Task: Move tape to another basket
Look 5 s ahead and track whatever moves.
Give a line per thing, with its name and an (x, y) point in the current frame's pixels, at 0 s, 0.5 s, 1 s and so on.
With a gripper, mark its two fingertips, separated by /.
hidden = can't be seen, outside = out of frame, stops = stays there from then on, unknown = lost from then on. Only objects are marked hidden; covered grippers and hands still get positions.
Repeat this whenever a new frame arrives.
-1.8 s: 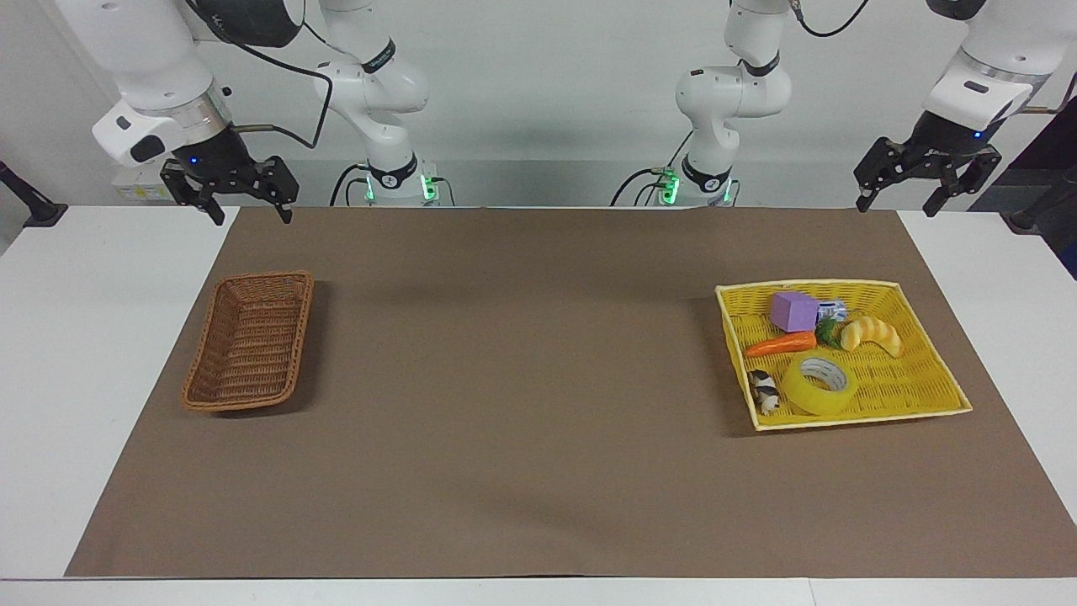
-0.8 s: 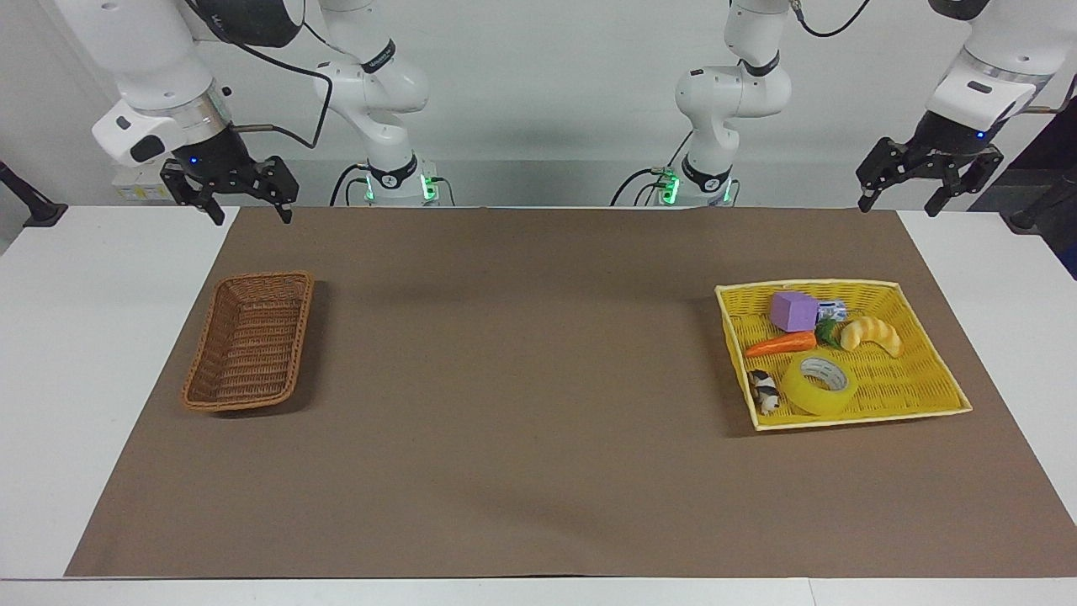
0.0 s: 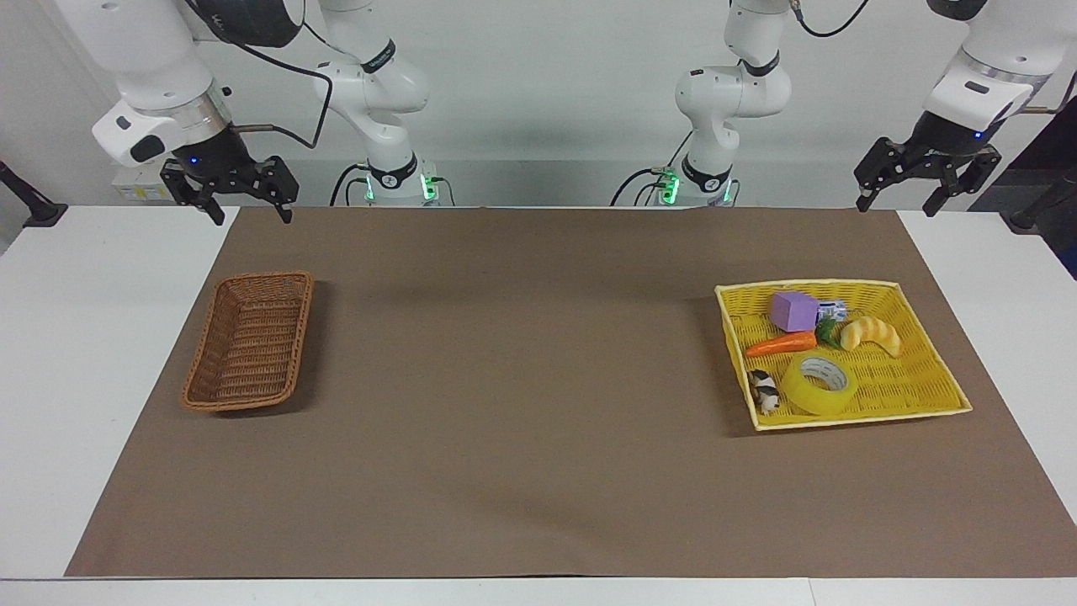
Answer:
yellow tape roll: (819, 384) (819, 384) (819, 384) (819, 384) (819, 384) (819, 384) (819, 384) (817, 385) (812, 381) (786, 363) (730, 360)
robot's left gripper: (865, 208)/(927, 211) (866, 222)/(929, 225) (856, 276)/(917, 278) (847, 318)/(905, 319) (831, 358)/(884, 358) (821, 374)/(871, 373) (826, 381)/(874, 380) (824, 385)/(846, 384) (840, 384)/(851, 384) (811, 364)/(822, 364) (756, 362)/(766, 362)
robot's right gripper: (223, 220)/(286, 219) (223, 220)/(286, 219) (223, 220)/(286, 219) (223, 220)/(286, 219) (223, 220)/(286, 219) (223, 220)/(286, 219) (223, 220)/(286, 219) (223, 220)/(286, 219) (225, 220)/(287, 219) (258, 228)/(316, 221) (353, 274)/(404, 258)

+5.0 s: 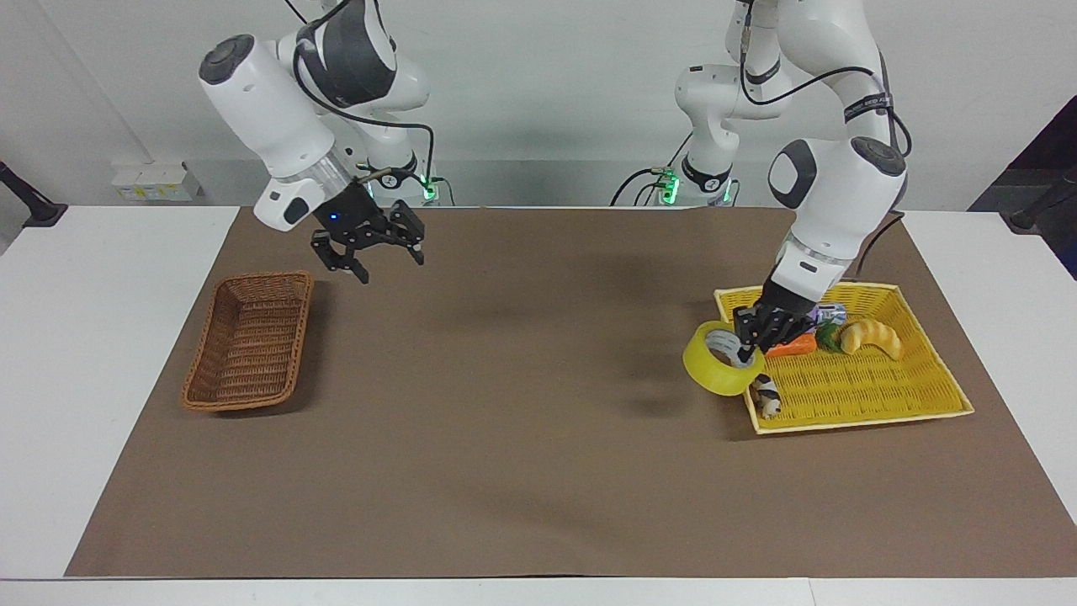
yellow tape roll: (722, 359) (653, 351) (602, 338) (563, 324) (557, 322) (557, 321) (557, 318) (540, 318) (477, 335) (422, 339) (374, 319)
robot's left gripper: (748, 361)/(759, 361) (673, 355)/(683, 355) (620, 341)/(630, 342) (581, 326)/(591, 327) (577, 323)/(586, 325) (578, 324)/(587, 325) (577, 324)/(594, 327) (586, 315)/(627, 320) (651, 324)/(700, 331) (754, 309)/(813, 321) (811, 257)/(876, 268)
robot's right gripper: (364, 278)/(415, 261) (447, 304)/(495, 285) (501, 317)/(549, 299) (524, 332)/(573, 314) (525, 337)/(563, 326) (544, 336)/(548, 335) (545, 329)/(546, 329) (526, 331)/(526, 331) (461, 346)/(462, 346) (406, 348)/(407, 349) (361, 317)/(361, 318)

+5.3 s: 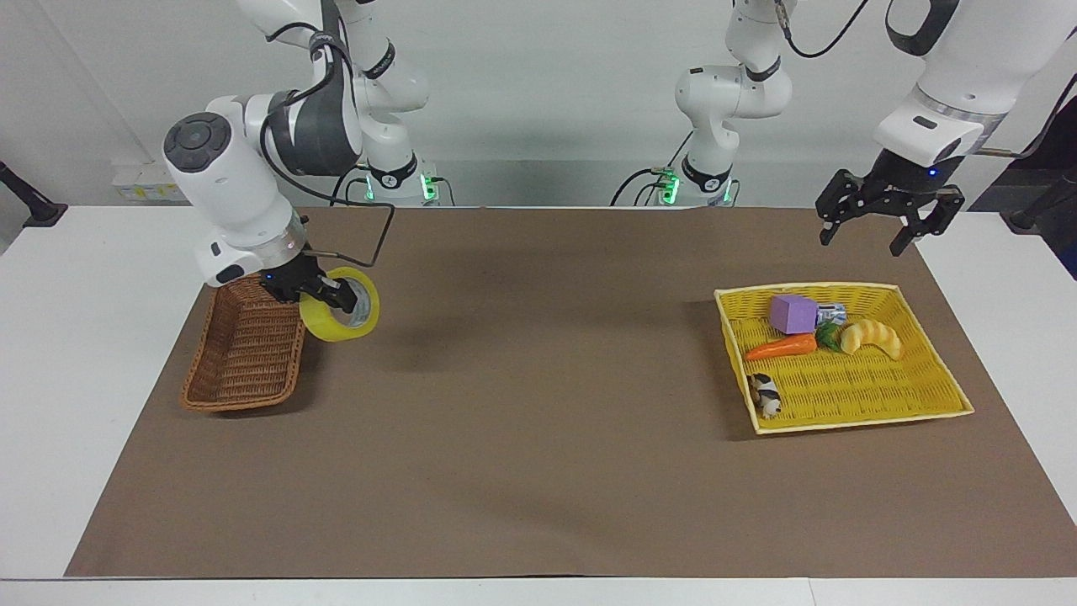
yellow tape roll: (340, 305) (258, 297) (250, 302) (250, 310) (253, 315) (254, 315) (261, 312) stops
robot's right gripper: (322, 312)/(323, 312) (243, 303)/(243, 303) (238, 309)/(238, 309) (234, 313)/(256, 316) (215, 308)/(262, 314) (206, 307)/(254, 314) (189, 308)/(246, 313) (242, 303)/(301, 309) (248, 283)/(307, 289) (247, 265)/(306, 271) (261, 224)/(323, 227)

